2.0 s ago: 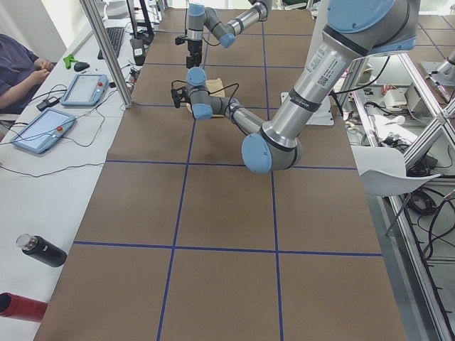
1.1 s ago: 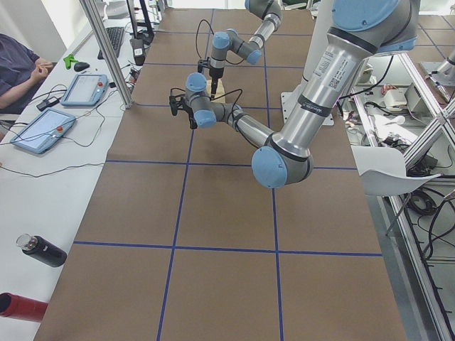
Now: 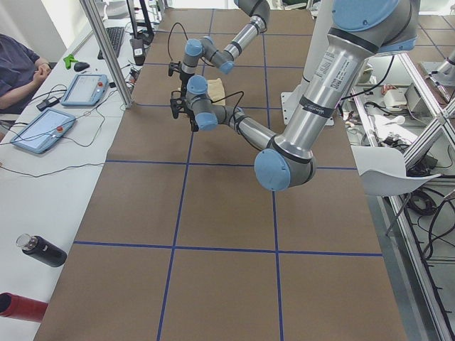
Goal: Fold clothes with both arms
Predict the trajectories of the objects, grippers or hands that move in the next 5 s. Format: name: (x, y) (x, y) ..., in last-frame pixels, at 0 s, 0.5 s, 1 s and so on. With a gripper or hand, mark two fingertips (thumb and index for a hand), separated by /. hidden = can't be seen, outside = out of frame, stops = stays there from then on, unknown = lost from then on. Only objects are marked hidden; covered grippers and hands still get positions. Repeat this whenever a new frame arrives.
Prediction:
human hand on the right: (46, 65)/(49, 70) (44, 65)/(43, 68) (42, 65)/(36, 66) (39, 64)/(31, 66) (37, 63)/(26, 66) (34, 63)/(22, 66) (35, 63)/(24, 67) (37, 63)/(28, 68) (40, 63)/(33, 69) (42, 64)/(39, 69) (44, 64)/(45, 70)
robot's left gripper: (193, 130)/(190, 114) (190, 130)/(188, 114) (189, 133)/(187, 117) (189, 136)/(187, 120) (190, 139)/(187, 123) (187, 137)/(185, 120) (173, 150)/(178, 133) (147, 187)/(158, 170) (137, 220)/(155, 203) (145, 246)/(162, 226) (163, 251)/(178, 230)
robot's right gripper: (182, 100)/(183, 91) (181, 98)/(181, 89) (193, 102)/(193, 93) (192, 105)/(190, 95) (190, 109)/(188, 99) (187, 102)/(185, 92) (190, 64)/(189, 56) (200, 26)/(197, 17) (213, 8)/(209, 0) (219, 5)/outside (224, 9)/(222, 2)

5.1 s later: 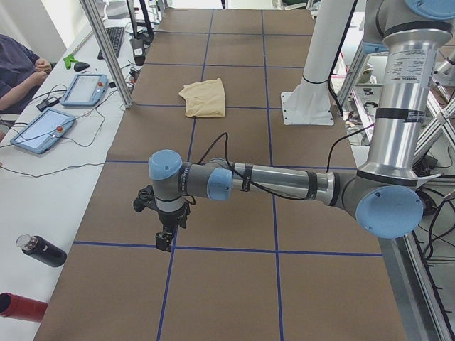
human hand on the left: (44, 72)/(48, 75) (38, 67)/(42, 71) (36, 67)/(41, 70) (36, 67)/(40, 70) (36, 67)/(40, 71) (36, 68)/(41, 72) (36, 69)/(41, 72) (37, 70)/(42, 73) (39, 70)/(42, 74) (40, 69)/(44, 73) (42, 67)/(46, 71)
robot's left gripper: (169, 250)/(183, 229) (181, 258)/(191, 232) (178, 257)/(188, 231) stops

